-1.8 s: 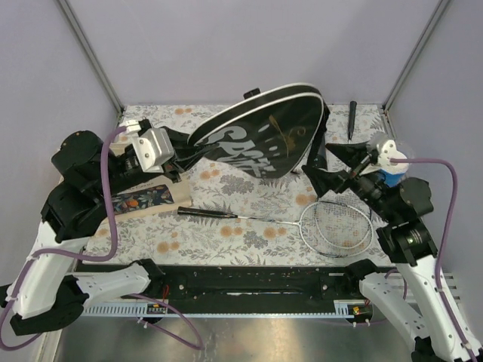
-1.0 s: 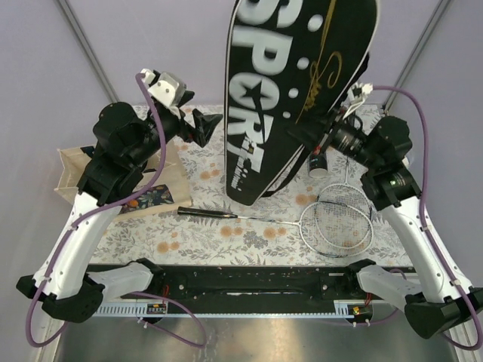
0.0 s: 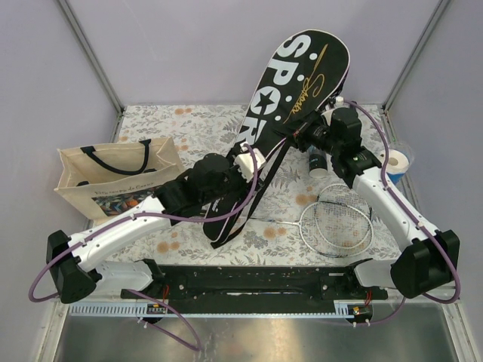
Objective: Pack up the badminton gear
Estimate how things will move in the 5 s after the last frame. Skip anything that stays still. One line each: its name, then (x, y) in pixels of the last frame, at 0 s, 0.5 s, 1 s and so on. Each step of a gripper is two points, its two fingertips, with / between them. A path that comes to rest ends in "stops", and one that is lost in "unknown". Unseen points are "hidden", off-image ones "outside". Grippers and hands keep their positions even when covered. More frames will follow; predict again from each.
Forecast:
black racket cover: (283, 121) (282, 128) (281, 132) (280, 133) (276, 139) (266, 150) (259, 158) (252, 163) (252, 166) stops
robot's left gripper: (246, 168)/(260, 187) (248, 177)/(251, 181) (244, 180)/(250, 188) (239, 178)/(247, 189) (240, 180)/(243, 185) (241, 186)/(241, 186) (236, 183)/(236, 183) (233, 180)/(233, 180) (239, 182)/(239, 182) stops
robot's right gripper: (274, 129)/(274, 129) (272, 133)/(272, 133) (271, 134)/(271, 134) (271, 134)/(271, 134) (272, 134)/(272, 134) (265, 134)/(269, 140) (271, 146)/(279, 153) (280, 163)/(289, 169) (268, 168)/(274, 172) (246, 168)/(251, 173) (244, 172)/(248, 177)

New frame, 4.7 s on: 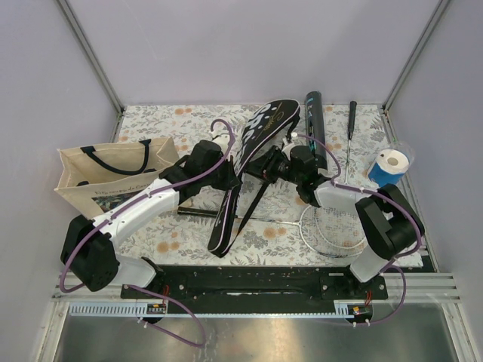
black racket cover: (251, 166) (248, 168) (245, 170) (243, 172) (243, 171) (242, 170) (242, 169) (237, 170) stops
white badminton racket with black grip: (285, 223) (285, 223) (285, 223) (285, 223) (285, 223) (285, 223) (285, 223) (286, 222) (294, 217) (303, 200) (312, 171)
robot's left gripper: (238, 182)/(238, 182) (240, 182)/(240, 182) (232, 182)/(239, 184) (236, 186)/(236, 186) (214, 171)/(214, 171) (217, 176)/(217, 176) (216, 176)/(216, 176) (215, 177)/(215, 177) (215, 177)/(215, 177) stops
robot's right gripper: (244, 167)/(247, 170) (242, 171)/(245, 174) (243, 174)/(243, 174) (245, 177)/(245, 177) (258, 186)/(258, 186) (269, 188)/(272, 193) (296, 207)/(301, 218) (284, 217)/(288, 230) (289, 217)/(289, 217) (305, 203)/(305, 203) (302, 178)/(302, 178)

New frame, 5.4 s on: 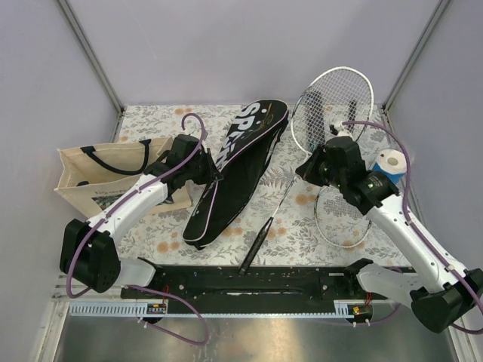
black racket cover: (237, 169) (236, 169) (237, 170) (238, 171) (233, 173) (225, 173) (214, 169) (212, 171) (224, 178) (228, 181) (232, 183)
white badminton racket with black grip: (306, 161) (290, 189) (270, 206) (256, 207) (250, 202) (241, 199) (236, 196) (237, 196) (247, 203) (252, 215) (251, 216)
robot's left gripper: (221, 177)/(221, 177) (221, 176)/(221, 176) (223, 174)/(223, 174) (229, 185)/(229, 185) (230, 189)/(230, 189) (229, 194)/(229, 194) (231, 200)/(231, 200) (230, 201)/(230, 201) (235, 205)/(235, 205) (237, 206)/(237, 206) (240, 211)/(240, 211)
robot's right gripper: (298, 170)/(298, 170) (287, 187)/(287, 187) (271, 210)/(271, 210) (256, 201)/(256, 201) (247, 195)/(247, 195) (240, 189)/(240, 189) (234, 184)/(234, 184) (230, 185)/(230, 185) (244, 189)/(244, 189) (248, 209)/(248, 209) (245, 203)/(245, 203)

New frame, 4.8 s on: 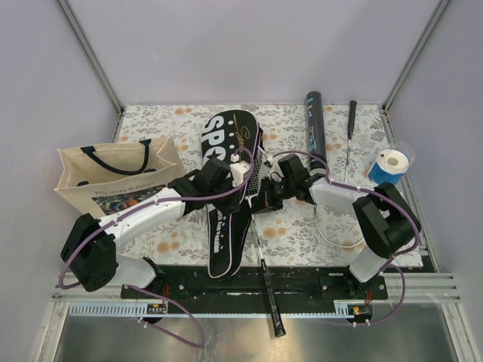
black racket cover: (230, 183) (235, 185) (240, 188) (245, 183) (243, 182) (241, 180) (239, 179) stops
white badminton racket with black grip: (256, 223) (241, 201) (242, 192) hidden hidden hidden hidden hidden hidden hidden hidden
white badminton racket with black grip: (346, 183) (346, 183) (346, 183) (346, 183) (346, 183) (346, 183) (346, 183) (346, 183) (347, 183) (350, 171) (326, 147)
robot's left gripper: (239, 208)/(239, 208) (241, 212)/(241, 212) (240, 213)/(240, 213) (243, 206)/(243, 206) (237, 198)/(237, 198) (230, 194)/(230, 194) (232, 197)/(232, 197) (231, 195)/(231, 195) (231, 192)/(231, 192) (229, 192)/(229, 192) (227, 190)/(227, 190)
robot's right gripper: (250, 212)/(250, 212) (238, 185)/(238, 185) (242, 171)/(242, 171) (242, 167)/(242, 167) (243, 174)/(251, 181) (313, 158)/(324, 165) (342, 165)/(353, 170) (346, 168)/(355, 172) (345, 183)/(349, 184) (352, 167)/(354, 168) (326, 151)/(327, 151)

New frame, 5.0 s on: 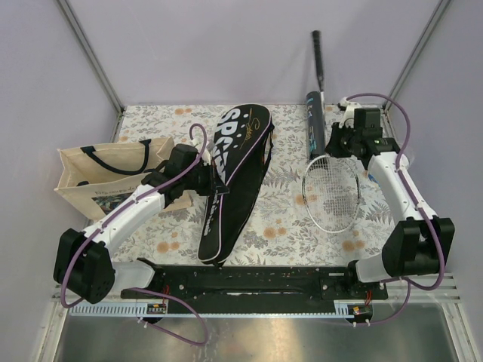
white badminton racket with black grip: (328, 146) (301, 155) (277, 173) (270, 185) (269, 194) (268, 199) (269, 201) (269, 202) (269, 202) (265, 193) (264, 193)
robot's right gripper: (327, 150)/(329, 150) (316, 155)/(316, 154) (288, 170)/(288, 169) (287, 167)/(287, 166) (272, 170)/(269, 166) (272, 160)/(269, 149) (255, 176)/(273, 166) (261, 191)/(276, 205) (261, 192)/(271, 208) (257, 190)/(259, 197) (259, 192)/(262, 198)

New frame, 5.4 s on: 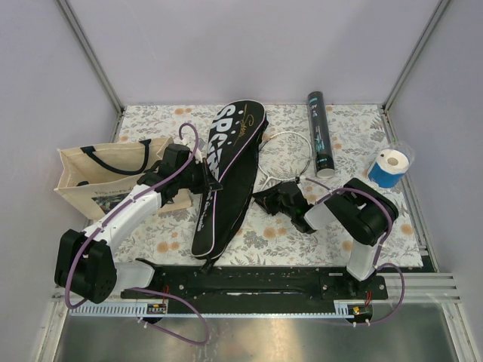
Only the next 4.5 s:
white badminton racket with black grip: (261, 193) (267, 189) (282, 177) (274, 194) (265, 211) (251, 209) (238, 192) (234, 187) hidden hidden
robot's left gripper: (220, 187)/(220, 187) (219, 187)/(219, 187) (219, 187)/(219, 187) (219, 187)/(219, 187) (220, 187)/(220, 187) (223, 189)/(223, 189) (225, 193)/(225, 193) (229, 200)/(229, 200) (233, 195)/(233, 195) (233, 198)/(235, 198)
robot's right gripper: (253, 194)/(255, 198) (259, 193)/(259, 193) (281, 183)/(281, 183) (273, 200)/(273, 200) (265, 215)/(265, 215) (250, 205)/(250, 205) (236, 191)/(236, 191) (232, 176)/(232, 176) (231, 172)/(231, 172) (231, 171)/(237, 176)

